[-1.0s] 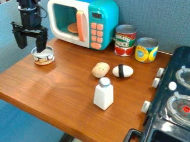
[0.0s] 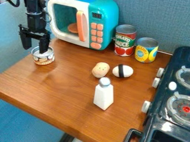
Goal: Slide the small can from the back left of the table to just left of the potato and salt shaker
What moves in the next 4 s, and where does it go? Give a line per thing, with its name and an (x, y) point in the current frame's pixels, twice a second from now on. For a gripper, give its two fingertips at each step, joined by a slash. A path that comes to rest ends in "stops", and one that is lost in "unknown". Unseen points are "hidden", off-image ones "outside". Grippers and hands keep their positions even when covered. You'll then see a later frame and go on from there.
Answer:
small mushroom can: (43, 55) (43, 55) (43, 55) (44, 55) (47, 57) (54, 62) (66, 68) (77, 73) (78, 75)
black robot gripper: (27, 49)/(43, 53) (23, 46)/(39, 52) (25, 47)/(40, 53) (28, 48)/(43, 54) (32, 50)/(46, 56) (39, 57)/(54, 62) (51, 63)/(66, 67) (61, 69)/(76, 73) (61, 70)/(77, 74)

